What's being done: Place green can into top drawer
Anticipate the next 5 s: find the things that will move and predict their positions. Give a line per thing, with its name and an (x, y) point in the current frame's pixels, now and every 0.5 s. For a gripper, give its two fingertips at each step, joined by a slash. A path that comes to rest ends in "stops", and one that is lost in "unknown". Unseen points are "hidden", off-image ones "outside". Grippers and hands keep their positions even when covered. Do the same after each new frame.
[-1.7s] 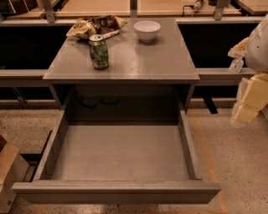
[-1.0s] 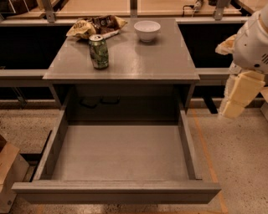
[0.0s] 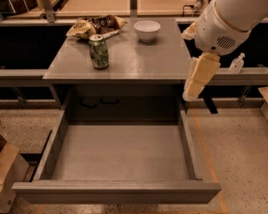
robot gripper: (187, 98)/(182, 36) (173, 95)/(170, 35) (160, 90)/(159, 34) (147, 85)/(148, 36) (140, 85)/(143, 38) (132, 83)/(137, 37) (118, 79)/(128, 35) (108, 75)/(120, 35) (99, 72)/(110, 36) (92, 68)/(101, 37) (87, 61)/(95, 39)

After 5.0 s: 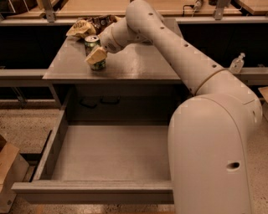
green can: (95, 53) (94, 52) (99, 50) (114, 58) (122, 65) (126, 73) (131, 81) (135, 97) (139, 116) (142, 130) (143, 133)
robot gripper: (87, 61)/(95, 39) (86, 60)/(94, 37) (92, 58)/(99, 34) (106, 67)/(113, 41) (113, 74)/(120, 48) (116, 82)/(124, 56) (120, 89)/(129, 64) (124, 105)/(134, 80) (128, 123)/(139, 101) (131, 136)/(143, 116) (133, 139)/(145, 120)

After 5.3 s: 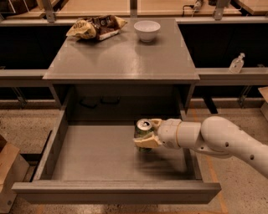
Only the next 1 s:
green can: (144, 135) (147, 139) (149, 148)
robot gripper: (134, 141)/(146, 122) (135, 145)/(150, 121) (134, 155)/(155, 116)

